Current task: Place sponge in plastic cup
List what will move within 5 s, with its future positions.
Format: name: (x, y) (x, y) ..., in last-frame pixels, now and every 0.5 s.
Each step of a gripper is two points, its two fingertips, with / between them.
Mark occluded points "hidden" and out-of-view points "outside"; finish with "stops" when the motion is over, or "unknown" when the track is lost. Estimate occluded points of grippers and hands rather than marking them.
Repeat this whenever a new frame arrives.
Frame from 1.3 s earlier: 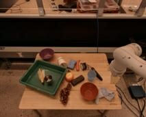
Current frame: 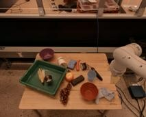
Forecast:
robot's right gripper: (112, 83)/(108, 69) (112, 82)/(108, 69) (103, 70)/(98, 59) (89, 62)/(83, 51) (83, 54)/(78, 45) (83, 54)/(78, 45) (84, 57)/(78, 49) (81, 59)/(74, 51) (77, 61)/(70, 55) (76, 64)/(68, 57) (76, 66)/(66, 58)

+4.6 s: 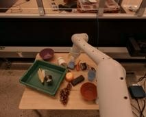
blue sponge: (72, 64) (72, 64) (72, 64) (71, 64) (70, 64) (76, 64) (82, 64) (87, 69) (89, 72) (90, 74) (90, 74)
robot's right gripper: (76, 64)/(67, 57) (76, 66)/(67, 58) (75, 67)/(66, 59) (74, 68)/(66, 61) (71, 65)/(69, 63) (74, 59)/(73, 58) (81, 62)/(80, 61) (86, 67)/(86, 67) (89, 69)/(88, 69) (89, 71)/(88, 71) (90, 73)/(87, 69)

